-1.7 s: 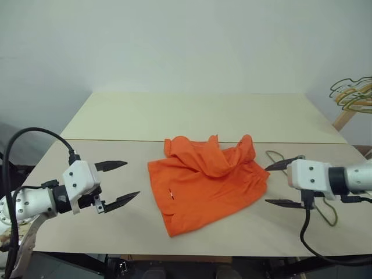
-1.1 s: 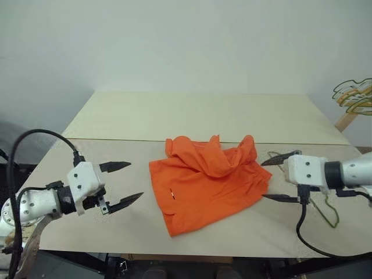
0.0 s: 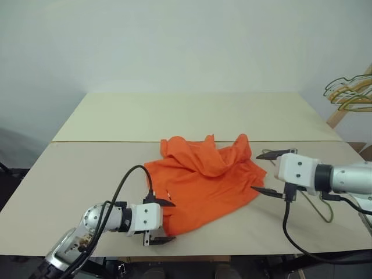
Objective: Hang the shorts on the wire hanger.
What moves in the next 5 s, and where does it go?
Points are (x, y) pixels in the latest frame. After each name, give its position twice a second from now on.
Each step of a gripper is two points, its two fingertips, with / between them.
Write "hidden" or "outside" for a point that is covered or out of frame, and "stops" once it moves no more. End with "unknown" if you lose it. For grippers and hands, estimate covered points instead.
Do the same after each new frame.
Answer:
orange shorts: (203, 183) (198, 183) (194, 183) (191, 183) (189, 183) (188, 190) (178, 126) (177, 137) (177, 172) (177, 194) (178, 198)
left gripper: (176, 205)/(176, 238) (166, 207)/(165, 228) (157, 208)/(155, 219) (151, 209)/(148, 213) (150, 210)/(148, 215) (145, 218)/(142, 223) (133, 94)/(134, 98) (127, 126)/(128, 130) (124, 206)/(123, 211) (131, 239)/(130, 249) (146, 212)/(147, 231)
right gripper: (256, 158)/(251, 187) (257, 162)/(256, 189) (259, 167)/(261, 192) (256, 175)/(260, 195) (245, 186)/(251, 198) (247, 199)/(250, 203) (238, 101)/(238, 105) (237, 121)/(238, 125) (240, 177)/(241, 181) (250, 201)/(253, 205) (265, 189)/(269, 194)

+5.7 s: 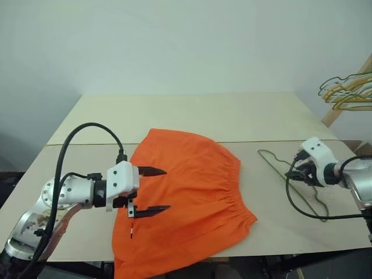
green wire hanger: (296, 177) (297, 178) (296, 178) (289, 168) (245, 130) (221, 114) (211, 115) (201, 112) (180, 99) (182, 95) (186, 96)
left gripper: (167, 173)/(171, 206) (171, 180)/(175, 215) (175, 181)/(180, 217) (179, 162)/(189, 195) (178, 115)/(201, 124) (183, 107)/(205, 109) (191, 106)/(196, 107) (186, 103)/(189, 104) (152, 93)/(155, 96) (152, 91)/(154, 94) (155, 94)/(158, 98)
right gripper: (285, 174)/(292, 177) (283, 184)/(289, 187) (286, 185)/(290, 188) (282, 175)/(285, 177) (237, 145)/(240, 147) (214, 134)/(216, 134) (203, 139)/(207, 135) (202, 150)/(208, 144) (218, 160)/(215, 179) (206, 166)/(204, 179) (204, 165)/(203, 170)

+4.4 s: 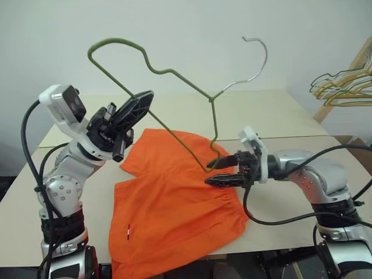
orange shorts: (175, 204) (176, 204) (176, 204) (177, 204) (173, 204) (173, 204) (168, 204) (162, 205) (159, 204) (157, 202) (157, 202)
green wire hanger: (181, 95) (185, 96) (193, 93) (257, 138) (280, 181) (282, 198) (268, 197) (248, 189) (242, 188) (236, 180) (235, 177)
left gripper: (151, 91)/(153, 94) (153, 91)/(156, 94) (161, 105)/(166, 113) (178, 158)/(189, 183) (183, 167)/(188, 196) (181, 175)/(185, 204) (178, 179)/(183, 208) (178, 183)/(183, 212) stops
right gripper: (206, 166)/(205, 181) (203, 165)/(203, 171) (204, 164)/(203, 167) (259, 186)/(259, 188) (289, 224)/(289, 227) (294, 238)/(294, 241) (282, 237)/(283, 240) (264, 226)/(265, 228) (261, 225)/(262, 227) (252, 216)/(252, 219) (253, 213)/(254, 215)

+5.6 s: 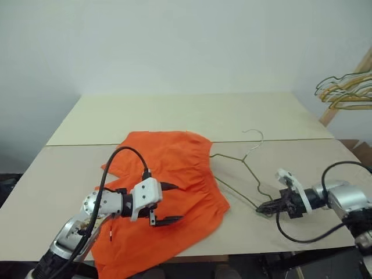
orange shorts: (157, 201) (160, 201) (160, 201) (160, 201) (160, 201) (158, 201) (153, 202) (149, 203) (144, 203) (141, 203) (134, 202)
green wire hanger: (235, 173) (246, 177) (248, 180) (253, 181) (257, 181) (247, 180) (242, 183) (243, 186) (234, 185) (223, 179) (215, 174)
right gripper: (256, 209)/(256, 211) (267, 212)/(267, 214) (268, 216)/(269, 218) (271, 217)/(271, 219) (274, 217)/(275, 219) (263, 215)/(264, 218) (262, 218)/(262, 220) (265, 223)/(265, 225) (256, 221)/(257, 223) (245, 213)/(246, 215) (235, 206)/(235, 209)

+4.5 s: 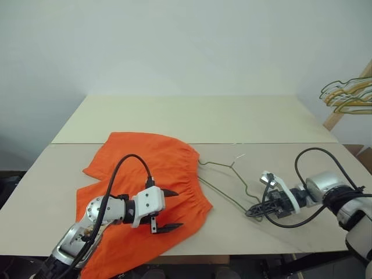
orange shorts: (141, 203) (134, 202) (132, 202) (132, 202) (131, 202) (131, 201) (133, 201) (132, 204) stops
green wire hanger: (223, 179) (215, 174) (210, 173) (210, 174) (207, 171) (206, 160) (213, 159) (232, 177) stops
left gripper: (179, 194)/(184, 224) (179, 194)/(184, 223) (177, 195)/(183, 224) (175, 207)/(180, 234) (175, 210)/(179, 238) (177, 211)/(180, 239) (178, 211)/(181, 239) (179, 216)/(180, 245) stops
right gripper: (245, 213)/(246, 215) (235, 206)/(235, 209) (229, 204)/(230, 206) (229, 206)/(230, 208) (224, 202)/(225, 204) (220, 190)/(221, 193) (230, 190)/(231, 192) (254, 211)/(255, 213) stops

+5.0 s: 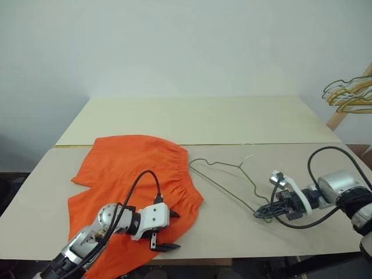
orange shorts: (134, 204) (135, 204) (135, 204) (133, 203) (133, 203) (131, 203) (140, 197) (140, 194) (135, 195) (131, 198) (129, 200)
green wire hanger: (233, 179) (230, 183) (226, 186) (214, 176) (202, 168) (195, 166) (190, 150) (188, 144) (188, 149) (185, 148) (181, 149)
left gripper: (180, 217)/(181, 246) (181, 217)/(181, 246) (181, 217)/(181, 246) (181, 217)/(182, 246) (182, 216)/(183, 246) (183, 216)/(183, 245) (184, 215)/(185, 245) (183, 196)/(184, 226) (165, 128)/(170, 160) (154, 114)/(150, 141) (154, 125)/(149, 143)
right gripper: (254, 213)/(255, 216) (252, 218)/(253, 221) (251, 221)/(252, 224) (238, 209)/(239, 212) (223, 198)/(223, 200) (212, 195)/(213, 197) (204, 180)/(205, 183) (201, 179)/(202, 181) (205, 182)/(206, 185) stops

